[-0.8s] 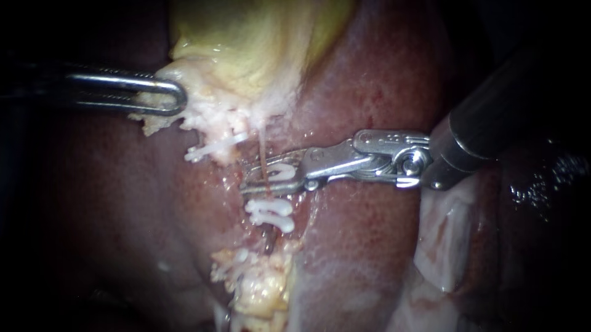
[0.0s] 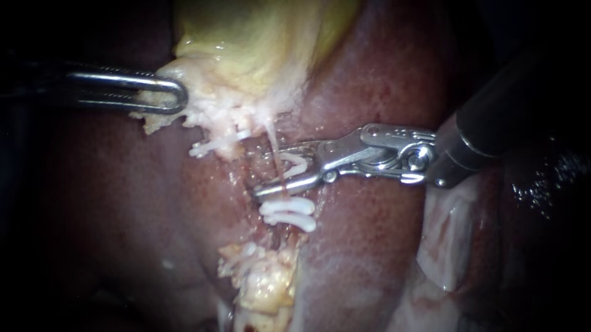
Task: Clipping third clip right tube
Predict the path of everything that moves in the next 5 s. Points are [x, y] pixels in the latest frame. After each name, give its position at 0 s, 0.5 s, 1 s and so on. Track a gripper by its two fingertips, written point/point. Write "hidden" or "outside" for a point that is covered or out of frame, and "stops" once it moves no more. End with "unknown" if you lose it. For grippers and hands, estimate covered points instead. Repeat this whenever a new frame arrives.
white surgical clip: [284, 169] [305, 160] [326, 151] [340, 157] [350, 172] [334, 177] [311, 172] [296, 173] [284, 178] [274, 183] [276, 180]
right gripper: [255, 156]/[252, 196] [279, 145]/[274, 185] [303, 134]/[297, 175] [315, 139]/[307, 186] [313, 155]/[318, 206] [295, 162]/[303, 210] [275, 158]/[279, 201] [261, 160]/[264, 201] [248, 166]/[251, 206] [237, 172]/[239, 211] [236, 171]/[240, 207]

